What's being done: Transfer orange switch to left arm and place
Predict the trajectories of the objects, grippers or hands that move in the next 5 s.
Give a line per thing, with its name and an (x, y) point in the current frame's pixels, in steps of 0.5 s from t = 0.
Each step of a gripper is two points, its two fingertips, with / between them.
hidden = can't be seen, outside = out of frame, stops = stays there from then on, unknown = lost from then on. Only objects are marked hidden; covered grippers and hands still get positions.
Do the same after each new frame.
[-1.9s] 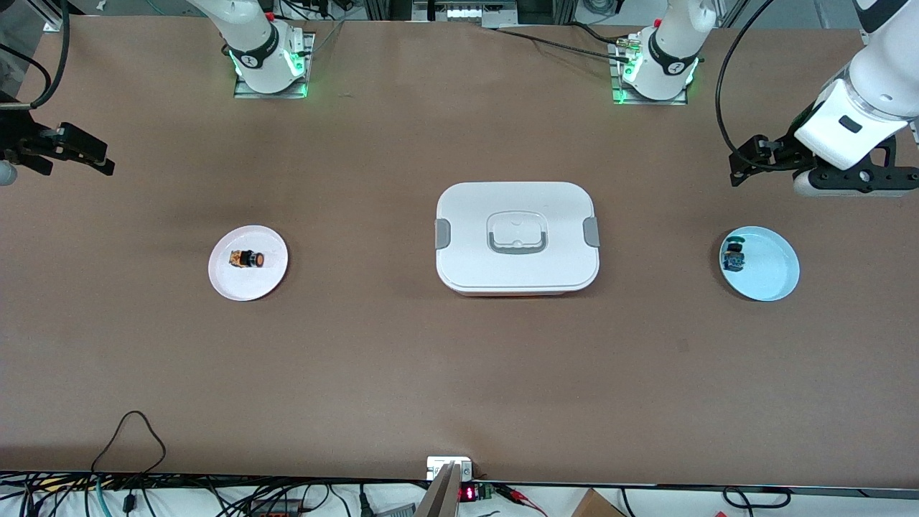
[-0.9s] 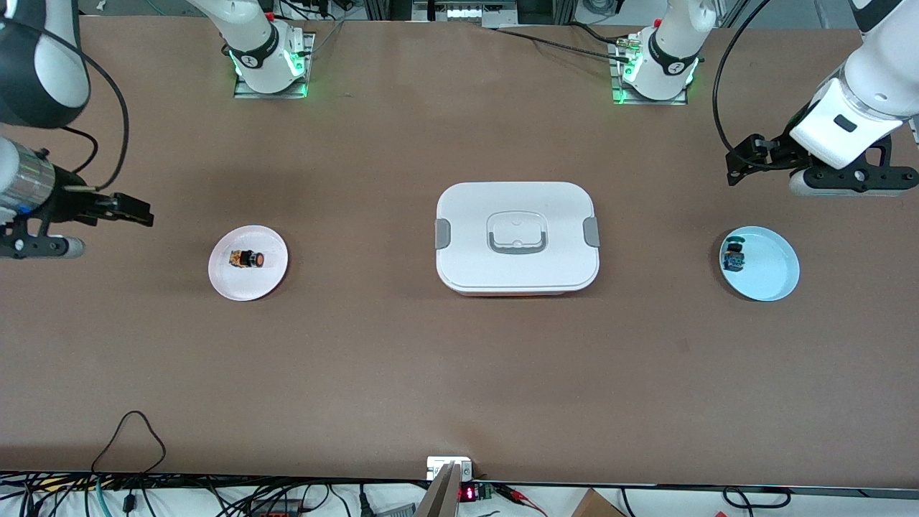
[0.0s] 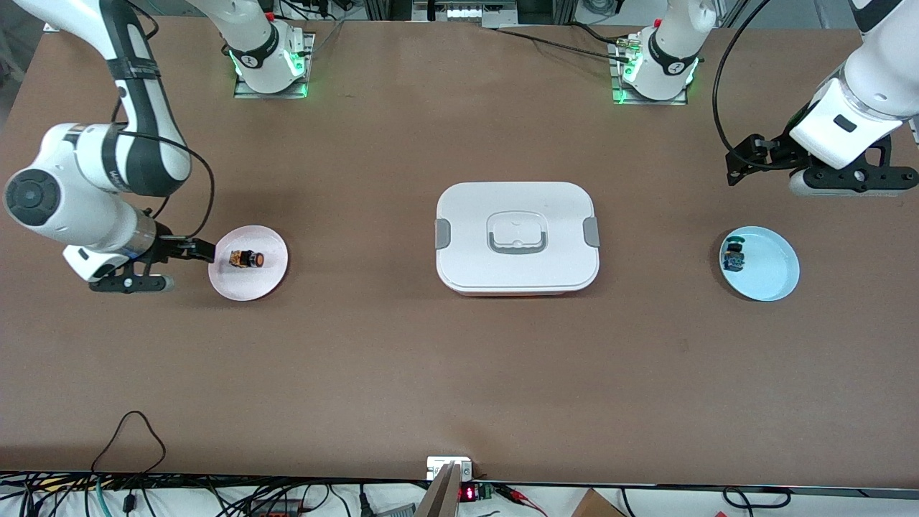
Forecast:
orange and black switch: (247, 258) (247, 258) (247, 258) (247, 258) (247, 258) (247, 258) (246, 258) (244, 257) (241, 255) (263, 250) (320, 241)
robot's left gripper: (731, 180)/(788, 181) (731, 180)/(788, 181) (731, 180)/(788, 181) (731, 180)/(788, 181) (731, 180)/(788, 181) (731, 180)/(788, 181) (731, 180)/(788, 181) (731, 180)/(788, 181) (731, 180)/(788, 181) (729, 170)/(785, 170) (708, 155)/(759, 158)
robot's right gripper: (167, 258)/(210, 258) (198, 259)/(238, 258) (209, 260)/(247, 258) (218, 259)/(255, 257) (225, 258)/(262, 256) (228, 260)/(263, 257) (234, 259)/(263, 258) (236, 264)/(263, 261) (214, 268)/(245, 262) (235, 271)/(269, 259) (306, 259)/(334, 233)

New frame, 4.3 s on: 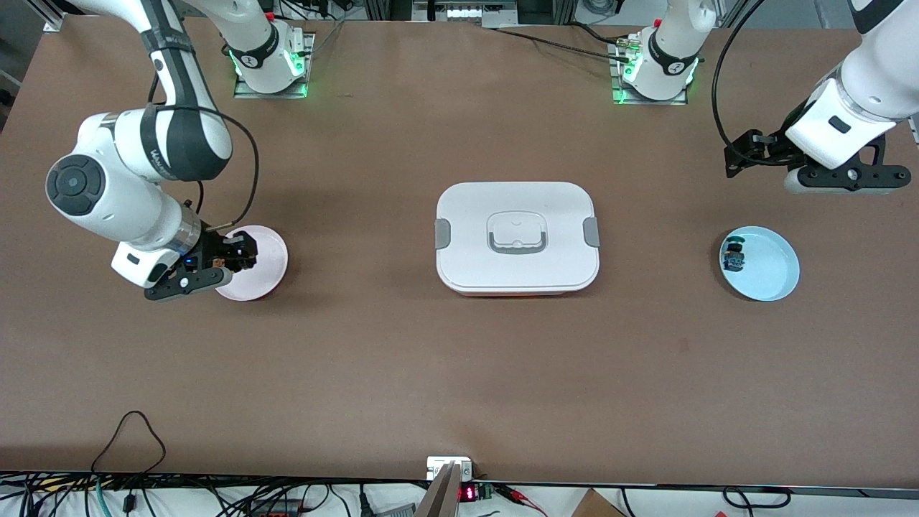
orange and black switch: (240, 254) (297, 245) (362, 225) (435, 191) (478, 176) (492, 168) stops
robot's left gripper: (729, 173)/(786, 173) (726, 165)/(781, 166) (680, 137)/(725, 144) (610, 116)/(638, 132) (557, 117)/(569, 134) (512, 148)/(522, 168) (496, 165)/(505, 185) (495, 157)/(504, 179) (495, 150)/(504, 171) (488, 154)/(496, 169) (487, 161)/(492, 169)
robot's right gripper: (218, 269)/(251, 260) (281, 264)/(312, 244) (351, 246)/(370, 211) (439, 216)/(446, 173) (486, 206)/(490, 160) (501, 197)/(505, 149) stops

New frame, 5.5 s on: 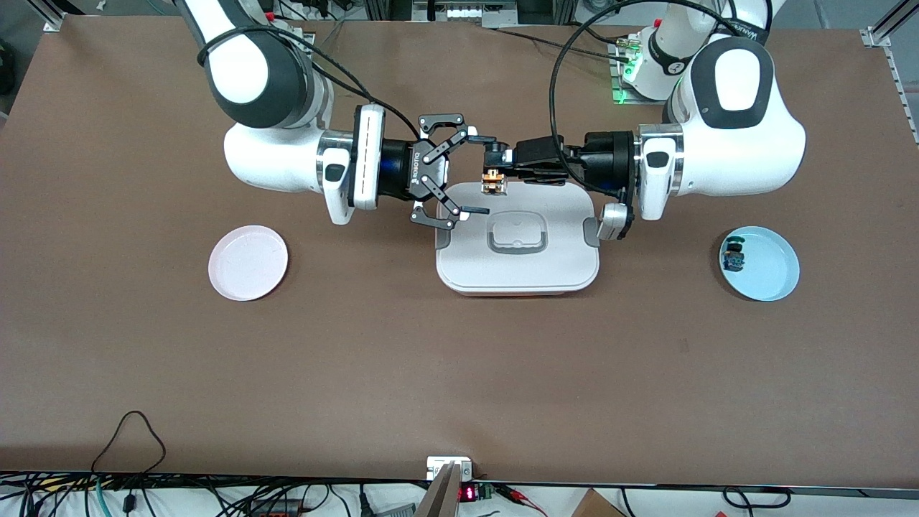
orange and black switch: (494, 168) (531, 178) (594, 186) (636, 195) hidden hidden hidden hidden (768, 270) stops
robot's left gripper: (486, 160)/(491, 169) (520, 167)/(529, 178) (586, 174)/(602, 186) (656, 196)/(672, 211) (719, 220)/(733, 236) (781, 248)/(789, 266) (786, 256)/(788, 273) (775, 258)/(776, 274) (770, 262)/(771, 278) (775, 263)/(775, 279) (775, 255)/(775, 287)
robot's right gripper: (491, 208)/(497, 144) (467, 220)/(471, 159) (425, 231)/(427, 176) (372, 242)/(382, 196) (301, 237)/(330, 211) (224, 221)/(269, 214) (123, 228)/(179, 223) (106, 224)/(161, 221) (105, 219)/(161, 217) (87, 213)/(143, 212) (80, 203)/(137, 203)

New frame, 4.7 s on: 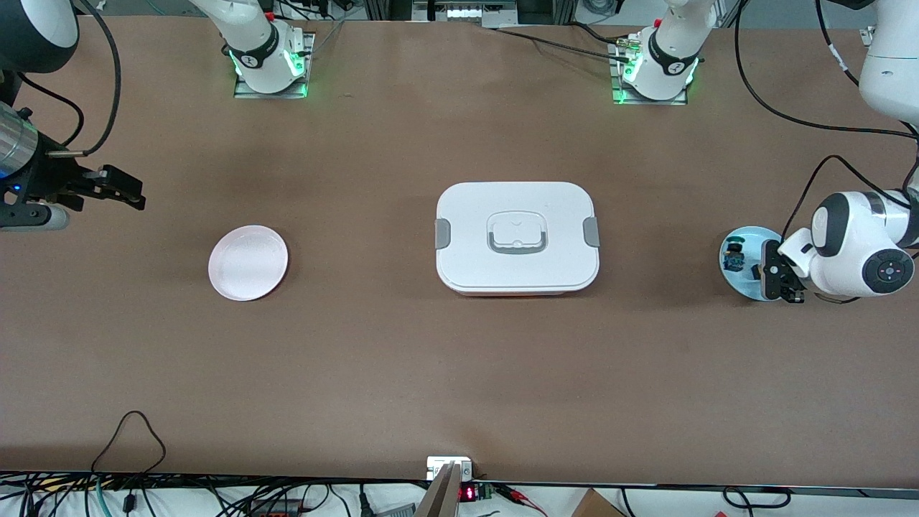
robot's left gripper: (774, 261)/(774, 281) (777, 249)/(777, 286) (779, 234)/(785, 274) (752, 229)/(766, 271) (770, 202)/(795, 245) (757, 173)/(795, 217) (750, 187)/(806, 209) (752, 190)/(814, 192) stops

